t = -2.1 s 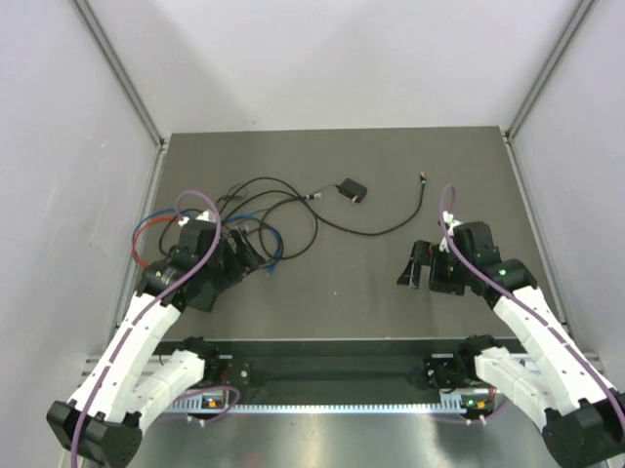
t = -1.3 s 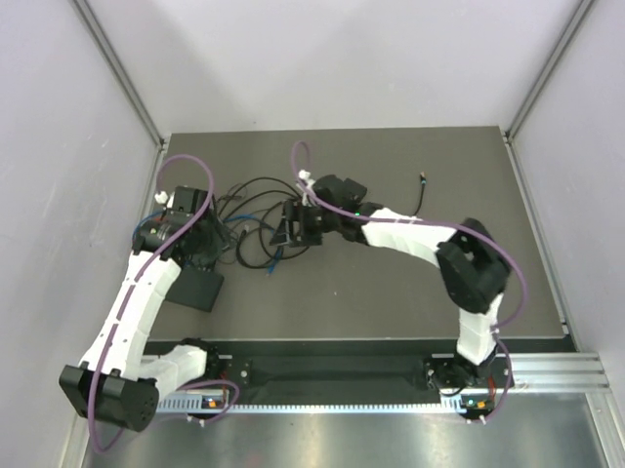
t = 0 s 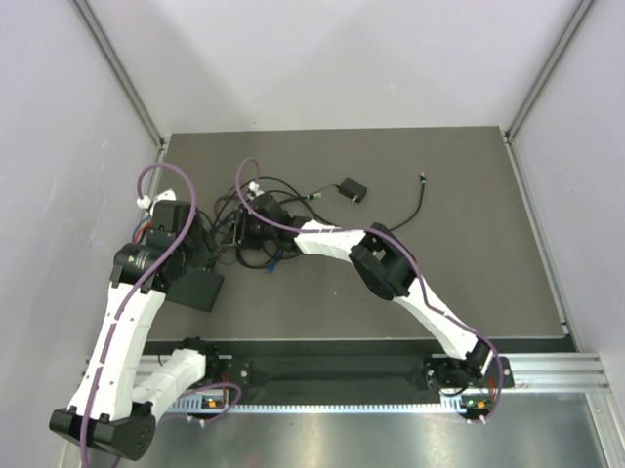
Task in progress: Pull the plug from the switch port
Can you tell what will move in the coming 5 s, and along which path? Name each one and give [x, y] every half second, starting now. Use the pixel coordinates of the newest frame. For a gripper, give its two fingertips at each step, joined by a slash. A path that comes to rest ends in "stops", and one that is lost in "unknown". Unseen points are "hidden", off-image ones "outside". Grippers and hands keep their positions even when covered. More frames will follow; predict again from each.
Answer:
black network switch: [191, 287] [191, 287] [203, 291] [246, 296] [272, 297] stops
red ethernet cable: [156, 238] [156, 238] [173, 244] [214, 252] [234, 254] stops
blue ethernet cable: [244, 232] [244, 232] [252, 232] [282, 234] [304, 234] stops
blue ethernet cable: [162, 228] [162, 228] [177, 235] [216, 241] [238, 243] stops
black ethernet cable: [272, 230] [272, 230] [279, 231] [308, 232] [327, 231] [327, 231] [327, 231] [332, 227] [340, 218] stops
long black ethernet cable: [312, 211] [312, 211] [319, 210] [350, 209] [369, 208] stops
black ethernet cable: [252, 211] [252, 211] [261, 211] [291, 211] [310, 211] stops
robot's left gripper: [195, 259]/[214, 249] [194, 260]/[214, 250] [201, 260]/[220, 252] [223, 270]/[242, 263] [257, 285]/[269, 281] [267, 284]/[278, 278] [267, 287]/[279, 282] [269, 293]/[279, 288] [268, 292]/[277, 289] [270, 287]/[270, 287] [258, 294]/[269, 286]
robot's right gripper: [222, 245]/[231, 247] [222, 245]/[225, 246] [236, 253]/[236, 253] [280, 254]/[280, 254] [302, 257]/[310, 257] [322, 263]/[323, 263] [310, 276]/[310, 276] [326, 264]/[327, 264] [318, 263]/[324, 262] [296, 275]/[302, 275] [290, 274]/[295, 276]

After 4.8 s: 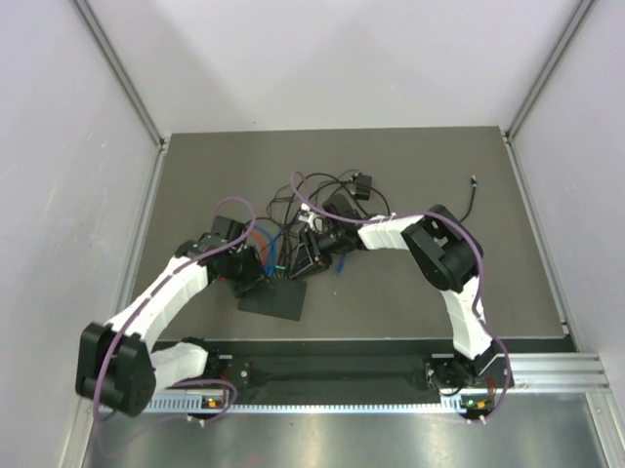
black ethernet cable: [340, 218] [340, 218] [340, 218] [340, 218] [340, 218] [340, 218] [339, 218] [341, 218] [356, 205] [399, 179] [426, 194]
robot's left gripper: [258, 293]/[271, 285] [256, 313]/[267, 300] [258, 318]/[267, 304] [259, 317]/[268, 303] [259, 317]/[268, 302] [260, 317]/[268, 303] [259, 313]/[268, 299] [258, 314]/[267, 300] [257, 313]/[267, 299] [253, 312]/[264, 299] [250, 311]/[263, 298]
robot's right gripper: [291, 275]/[297, 277] [295, 276]/[299, 278] [295, 277]/[299, 279] [292, 276]/[295, 278] [291, 278]/[292, 278] [292, 275]/[292, 275] [287, 264]/[287, 264] [292, 258]/[292, 258] [340, 210]/[340, 210] [404, 152]/[404, 152] [405, 178]/[416, 188]

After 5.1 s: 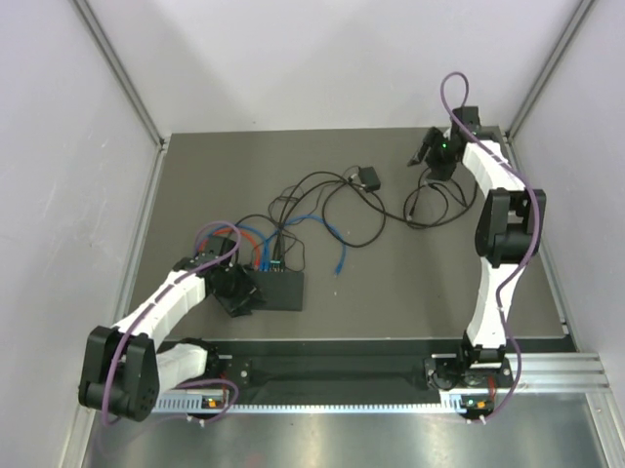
red ethernet cable: [227, 252] [227, 252] [227, 252] [227, 252] [227, 252] [227, 252] [226, 252] [226, 252] [230, 249] [235, 245] [233, 241]
blue ethernet cable: [228, 244] [228, 244] [228, 244] [228, 244] [228, 244] [228, 244] [228, 244] [228, 244] [232, 240] [237, 236] [236, 232]
robot's right gripper: [409, 167]/[424, 177] [335, 194]/[351, 193] [287, 249]/[294, 251] [280, 265]/[285, 267] [282, 270]/[286, 271] [281, 272]/[283, 273] [279, 270]/[281, 272] [280, 270]/[280, 270] [285, 265]/[285, 265] [286, 262]/[287, 263] [288, 253]/[289, 253]

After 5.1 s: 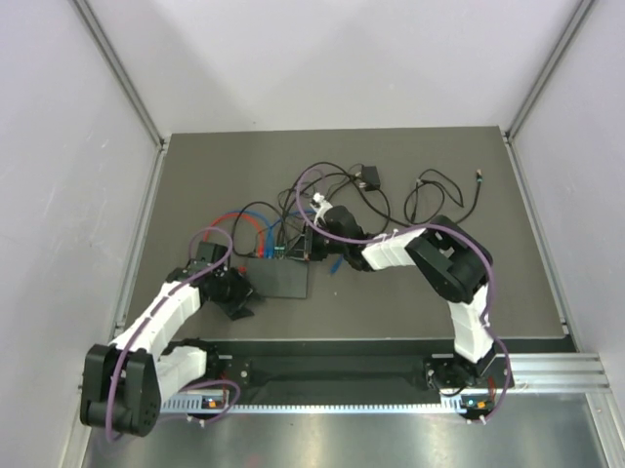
robot's left gripper: [252, 311]/[263, 299] [255, 293]/[269, 277] [261, 286]/[272, 275] [261, 295]/[271, 285] [262, 296]/[272, 285] [263, 296]/[273, 286] [266, 299]/[276, 288] [265, 304]/[276, 293] [260, 293]/[276, 277] [260, 270]/[275, 256] [259, 270]/[273, 256]
robot's right gripper: [288, 255]/[288, 255] [285, 264]/[285, 264] [284, 264]/[285, 265] [281, 264]/[285, 266] [280, 265]/[283, 266] [281, 267]/[281, 267] [282, 263]/[282, 263] [279, 256]/[279, 256] [287, 256]/[287, 256] stops

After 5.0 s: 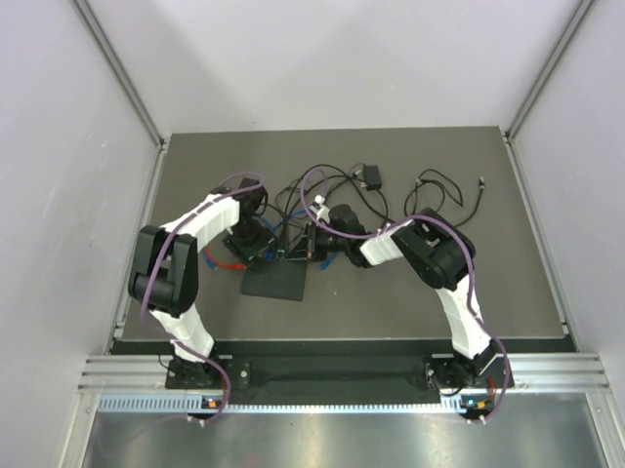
black ethernet cable: [311, 197] [311, 197] [311, 196] [314, 190] [360, 151] [399, 132] [395, 161] [394, 168] stops
robot's left gripper: [259, 270]/[273, 257] [257, 271]/[271, 260] [258, 268]/[272, 260] [257, 267]/[270, 260] [258, 266]/[272, 260] [260, 268]/[274, 262] [266, 270]/[280, 263] [254, 272]/[268, 264] [251, 281]/[266, 271] stops
robot's right gripper: [287, 259]/[287, 259] [286, 259]/[286, 259] [286, 258]/[286, 258] [285, 228]/[285, 228] [347, 167]/[347, 167] [400, 158]/[400, 158] [402, 191]/[414, 199] [317, 217]/[323, 217] [288, 250]/[294, 253] [285, 254]/[290, 255] [282, 265]/[287, 266]

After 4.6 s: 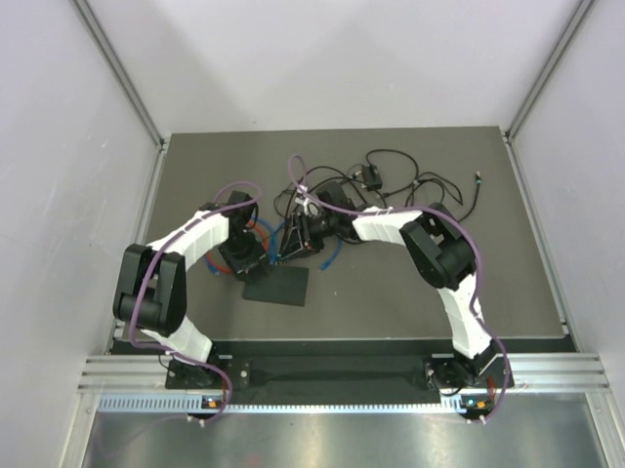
robot's right gripper: [282, 258]/[287, 259] [281, 263]/[285, 264] [281, 264]/[283, 265] [281, 264]/[283, 265] [283, 263]/[283, 263] [284, 262]/[284, 262] [286, 261]/[286, 261] [287, 255]/[287, 255] [288, 253]/[288, 253] [288, 252]/[290, 253] [292, 238]/[296, 240]

